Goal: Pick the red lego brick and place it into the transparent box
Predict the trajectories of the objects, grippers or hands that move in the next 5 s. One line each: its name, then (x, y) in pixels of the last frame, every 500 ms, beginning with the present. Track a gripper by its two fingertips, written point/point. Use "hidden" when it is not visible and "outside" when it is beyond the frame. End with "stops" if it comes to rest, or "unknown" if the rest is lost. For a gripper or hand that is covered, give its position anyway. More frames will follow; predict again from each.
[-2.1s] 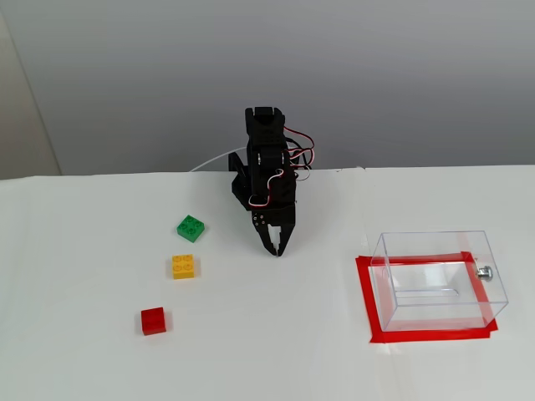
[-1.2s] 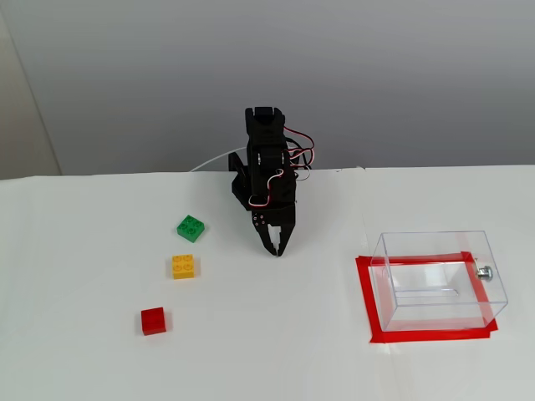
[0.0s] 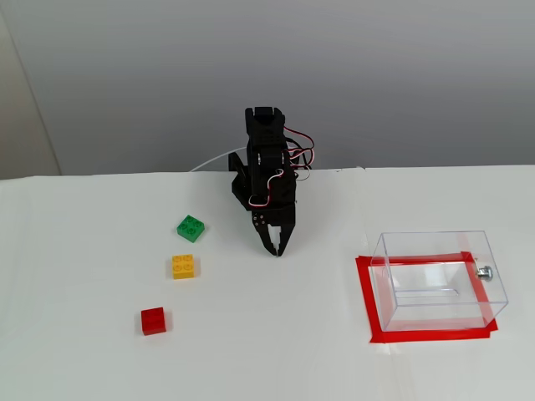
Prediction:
gripper: (275, 259)/(275, 259) (277, 256)/(277, 256) (264, 246)/(264, 246) (240, 250)/(240, 250) (209, 267)/(209, 267) (180, 293)/(180, 293) (174, 302)/(149, 299) (176, 305)/(132, 300) (168, 316)/(124, 310) (165, 315)/(122, 307) (173, 321)/(130, 315)

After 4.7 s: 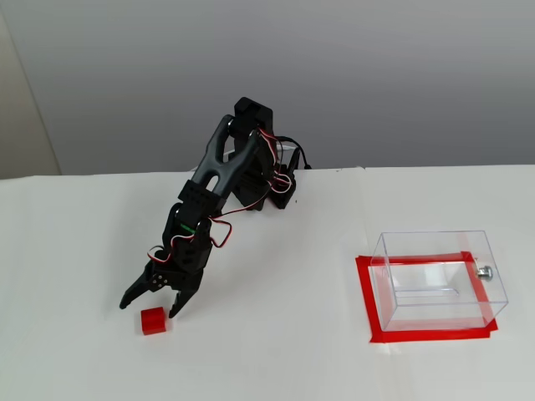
red lego brick: (153, 321) (153, 321) (153, 321) (153, 321) (155, 320) (160, 318) (172, 314) (196, 306) (220, 298) (259, 295) (326, 285)
gripper: (168, 317)/(125, 310) (175, 320)/(131, 315) (173, 326)/(130, 321) (169, 326)/(126, 319) (173, 322)/(130, 317) (172, 323)/(149, 320) (172, 323)/(154, 321) (174, 317)/(155, 312) (206, 306)/(187, 300) (264, 311)/(243, 310) (337, 298)/(318, 303)

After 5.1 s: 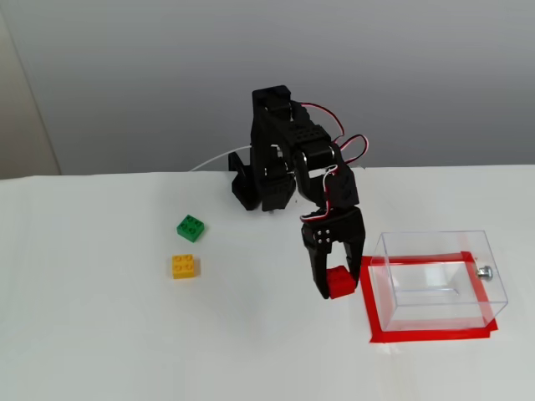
red lego brick: (339, 282) (393, 257) (414, 251) (431, 255) (441, 255) (431, 268) (422, 277) stops
gripper: (351, 294)/(332, 300) (404, 264)/(391, 274) (425, 249)/(415, 261) (437, 251)/(429, 264) (447, 251)/(441, 264) (450, 250)/(442, 268) (450, 249)/(449, 250) (449, 252)/(449, 252) (408, 240)/(408, 240) (328, 221)/(328, 221) (295, 194)/(295, 194)

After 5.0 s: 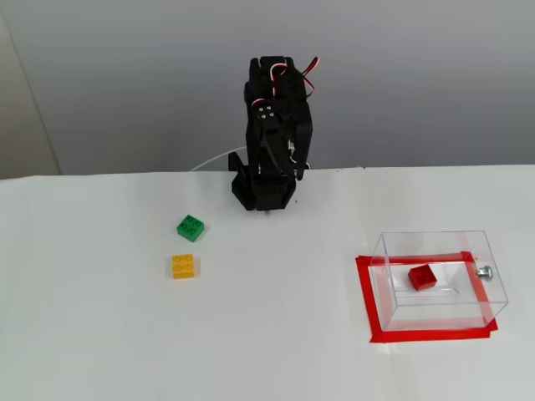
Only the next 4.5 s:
gripper: (295, 194)/(295, 194) (283, 216)/(283, 216) (279, 250)/(279, 250) (276, 267)/(276, 267) (272, 270)/(272, 270) (274, 259)/(274, 259) stops

